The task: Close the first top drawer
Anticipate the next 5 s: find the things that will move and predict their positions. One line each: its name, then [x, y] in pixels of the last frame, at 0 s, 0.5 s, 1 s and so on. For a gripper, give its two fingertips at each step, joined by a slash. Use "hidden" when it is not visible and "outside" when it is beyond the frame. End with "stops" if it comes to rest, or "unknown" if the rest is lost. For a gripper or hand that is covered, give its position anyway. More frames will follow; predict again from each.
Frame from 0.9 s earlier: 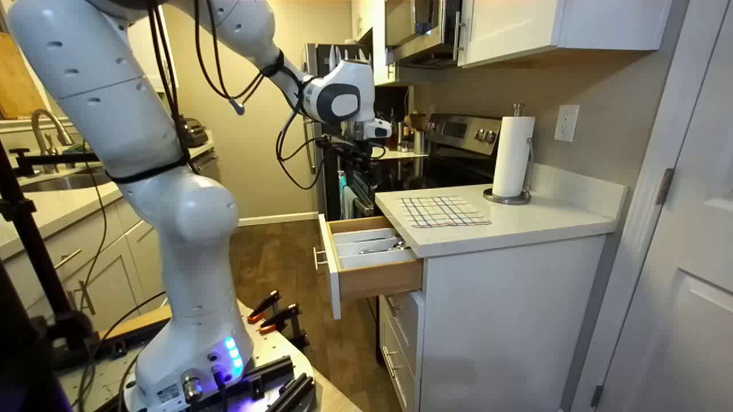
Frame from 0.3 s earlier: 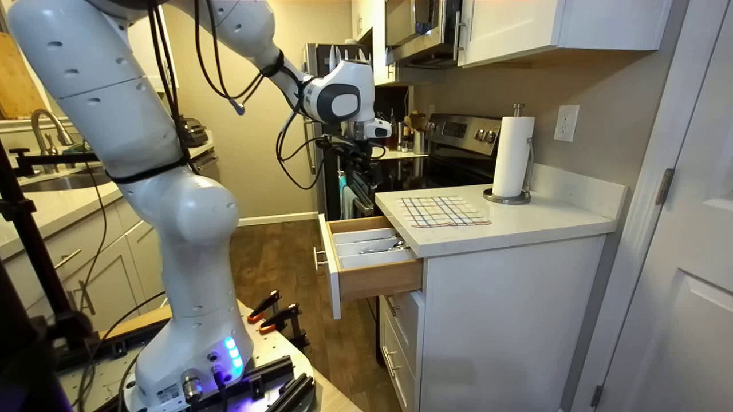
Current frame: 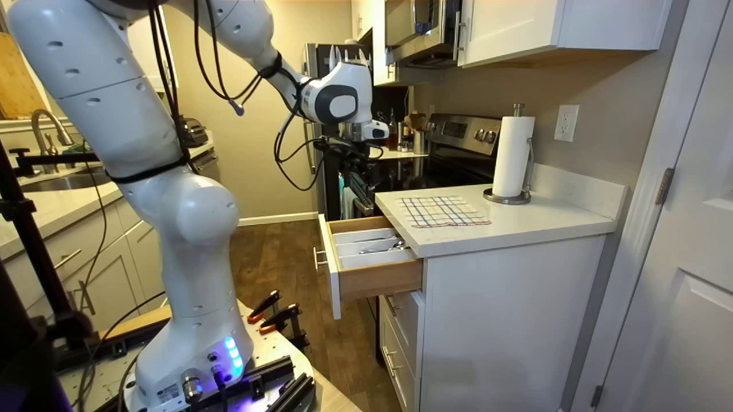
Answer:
gripper: [368, 197]/[348, 188] [337, 217]/[316, 209] [311, 224]/[286, 220] [303, 229]/[276, 229] [303, 241]/[277, 240] [305, 240]/[281, 238] [308, 239]/[284, 236] [308, 240]/[284, 237] [296, 239]/[272, 236] [298, 242]/[275, 239] [314, 242]/[292, 237]

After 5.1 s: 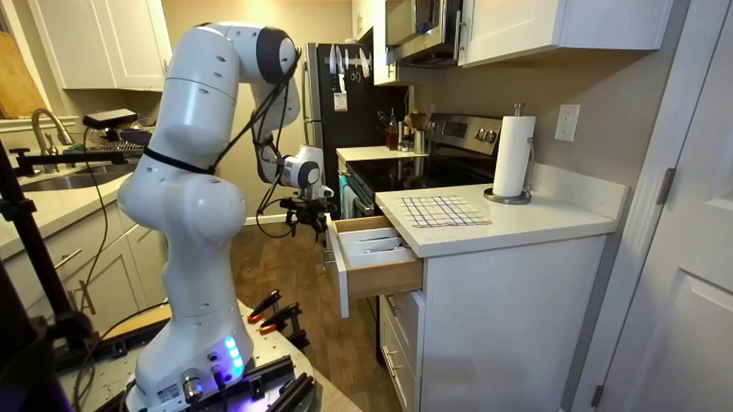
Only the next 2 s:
white-fronted wooden cutlery drawer: [376, 256] [399, 254] [428, 250] [436, 250] [436, 250]
gripper: [316, 241]/[295, 237] [340, 240]/[319, 235] [379, 223]/[358, 217] [351, 214]/[332, 204] [327, 213]/[308, 202]

